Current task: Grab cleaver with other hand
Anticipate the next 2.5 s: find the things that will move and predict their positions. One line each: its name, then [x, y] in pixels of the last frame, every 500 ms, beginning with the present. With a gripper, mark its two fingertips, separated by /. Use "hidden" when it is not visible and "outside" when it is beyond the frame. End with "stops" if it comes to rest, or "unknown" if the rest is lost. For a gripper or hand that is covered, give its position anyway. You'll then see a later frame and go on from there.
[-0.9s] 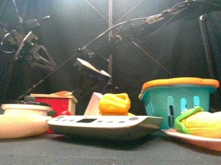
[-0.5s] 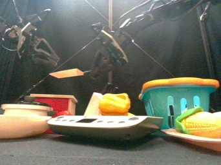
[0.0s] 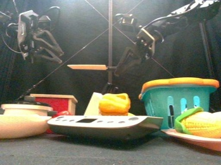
toy cleaver with black handle: [92, 68] [112, 48] [115, 47] [116, 47] [116, 49] [116, 51]
left gripper: [63, 53]/[61, 62] [76, 43]/[73, 54] [87, 41]/[84, 52] [93, 41]/[91, 50] [95, 41]/[94, 48] [97, 42]/[96, 46]
right gripper: [115, 73]/[117, 76] [132, 60]/[135, 62] [134, 60]/[137, 63] [135, 61]/[138, 64] [135, 62]/[138, 65] [134, 64]/[137, 66]

